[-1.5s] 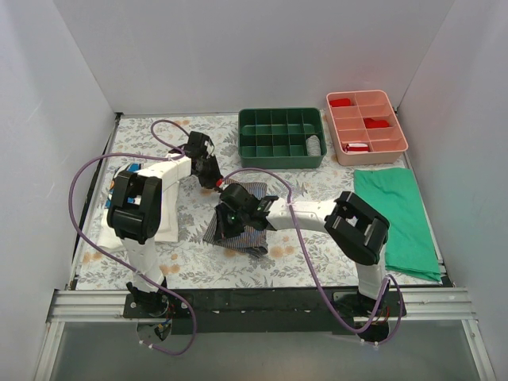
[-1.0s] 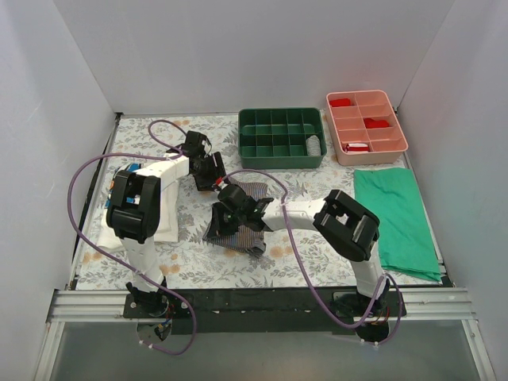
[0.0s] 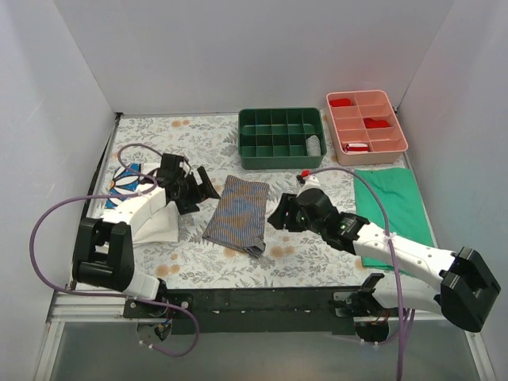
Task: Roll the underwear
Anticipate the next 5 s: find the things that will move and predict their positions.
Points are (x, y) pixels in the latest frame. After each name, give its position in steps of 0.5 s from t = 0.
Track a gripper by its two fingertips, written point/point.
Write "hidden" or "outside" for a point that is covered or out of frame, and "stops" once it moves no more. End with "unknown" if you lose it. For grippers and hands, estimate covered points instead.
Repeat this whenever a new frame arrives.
grey striped underwear: (239, 216) (239, 216) (239, 216) (239, 216) (239, 216) (240, 216) (241, 217) (242, 220) (249, 234) stops
robot's left gripper: (200, 209)/(220, 197) (203, 233)/(221, 222) (208, 236)/(218, 230) (211, 236)/(217, 233) (211, 236)/(217, 233) (211, 236)/(217, 233) (211, 236)/(217, 233) (214, 241)/(216, 240) (221, 264)/(234, 256) (218, 225)/(236, 216) (212, 202)/(221, 198)
robot's right gripper: (268, 220)/(281, 220) (265, 245)/(276, 246) (261, 246)/(271, 249) (258, 250)/(266, 253) (260, 245)/(269, 251) (257, 239)/(265, 245) (263, 247)/(264, 247) (269, 246)/(269, 246) (284, 251)/(287, 251) (286, 232)/(289, 232) (274, 232)/(274, 232)

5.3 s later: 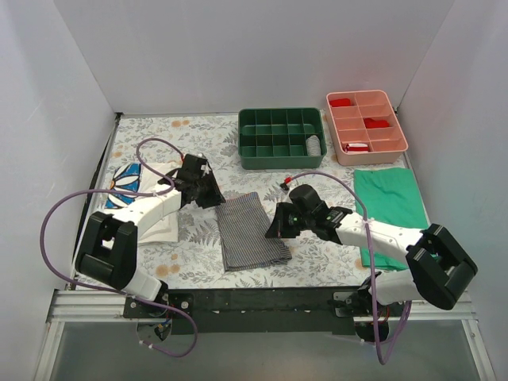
robot's left gripper: (219, 202)/(224, 200) (219, 205)/(223, 203) (223, 207)/(227, 205) (224, 204)/(227, 203) (224, 203)/(227, 202) (224, 204)/(227, 203) (224, 203)/(229, 201) (230, 189)/(236, 187) (234, 210)/(237, 209) (233, 212)/(234, 212) (233, 209)/(236, 208)
robot's right gripper: (266, 235)/(266, 235) (263, 237)/(263, 237) (267, 244)/(267, 244) (234, 249)/(235, 249) (230, 255)/(230, 255) (227, 260)/(227, 260) (226, 263)/(228, 262) (257, 229)/(257, 229) (255, 237)/(255, 237) (260, 246)/(260, 246) (251, 236)/(252, 236)

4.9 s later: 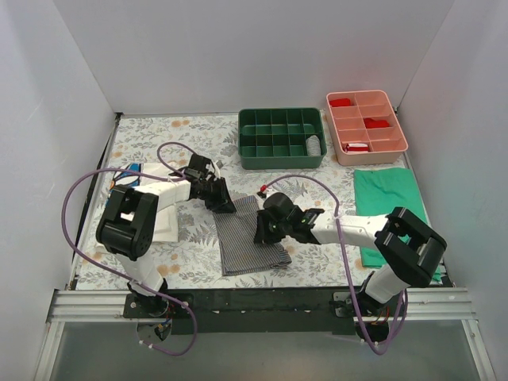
robot's left gripper: (233, 211)/(236, 210) (237, 205)/(239, 204) (237, 204)/(239, 203) (236, 195)/(238, 194) (224, 204)/(235, 201) (210, 210)/(233, 202) (203, 212)/(227, 202) (207, 213)/(227, 203) (214, 217)/(225, 210) (216, 216)/(223, 213) (218, 216)/(221, 213)
robot's right gripper: (254, 240)/(256, 240) (242, 233)/(243, 233) (241, 242)/(241, 242) (241, 235)/(243, 235) (246, 249)/(247, 249) (247, 245)/(248, 245) (245, 247)/(247, 247) (246, 234)/(250, 233) (250, 238)/(254, 237) (248, 243)/(252, 241) (242, 255)/(246, 253)

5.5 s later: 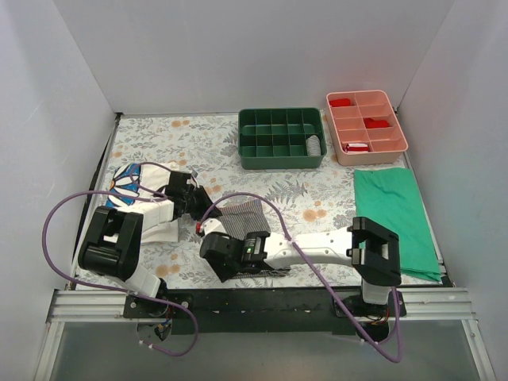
robot's right gripper: (219, 272)/(227, 265) (220, 276)/(229, 269) (216, 278)/(224, 271) (218, 280)/(226, 272) (216, 277)/(226, 268) (217, 277)/(225, 269) (219, 275)/(225, 270) (220, 277)/(226, 272) (226, 273)/(226, 273) (239, 271)/(239, 271) (242, 267)/(242, 267)

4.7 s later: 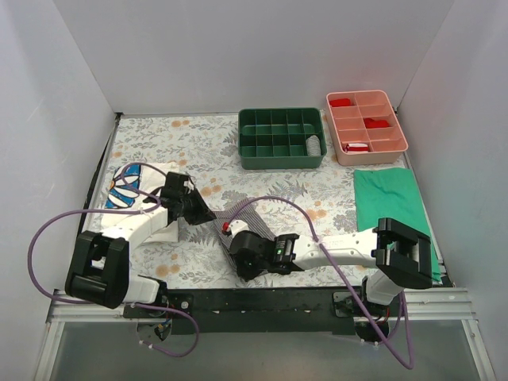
grey striped underwear: (252, 238) (255, 239) (263, 237) (271, 235) (277, 235) (280, 234) (281, 233) (282, 232) stops
robot's left gripper: (213, 218)/(216, 216) (223, 212)/(225, 211) (231, 205)/(233, 204) (245, 201)/(248, 201) (255, 199)/(257, 198) (263, 196)/(265, 196) (266, 195)/(268, 194) (269, 193)/(272, 193) (281, 195)/(284, 195) (294, 194)/(296, 194) (301, 197)/(304, 196)
robot's right gripper: (239, 272)/(239, 272) (244, 267)/(244, 267) (256, 261)/(256, 261) (264, 262)/(264, 262) (271, 259)/(271, 259) (275, 248)/(287, 248) (313, 226)/(313, 226) (307, 219)/(307, 219) (300, 213)/(300, 213) (300, 213)/(300, 213) (308, 213)/(317, 216)

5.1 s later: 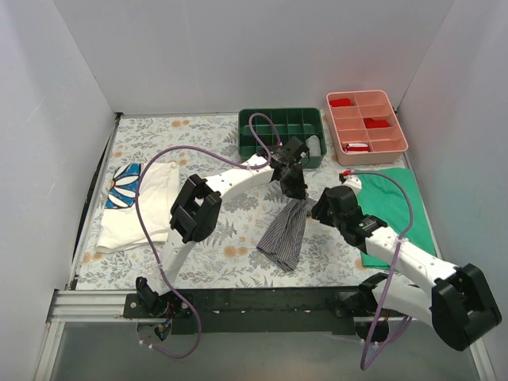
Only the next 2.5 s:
robot's left gripper: (303, 199)/(305, 198) (305, 203)/(307, 202) (309, 209)/(316, 207) (300, 200)/(321, 196) (267, 218)/(288, 216) (263, 235)/(280, 238)
robot's right gripper: (313, 209)/(322, 212) (307, 239)/(307, 239) (308, 247)/(309, 247) (326, 233)/(329, 234) (319, 201)/(323, 202) (308, 201)/(316, 205)

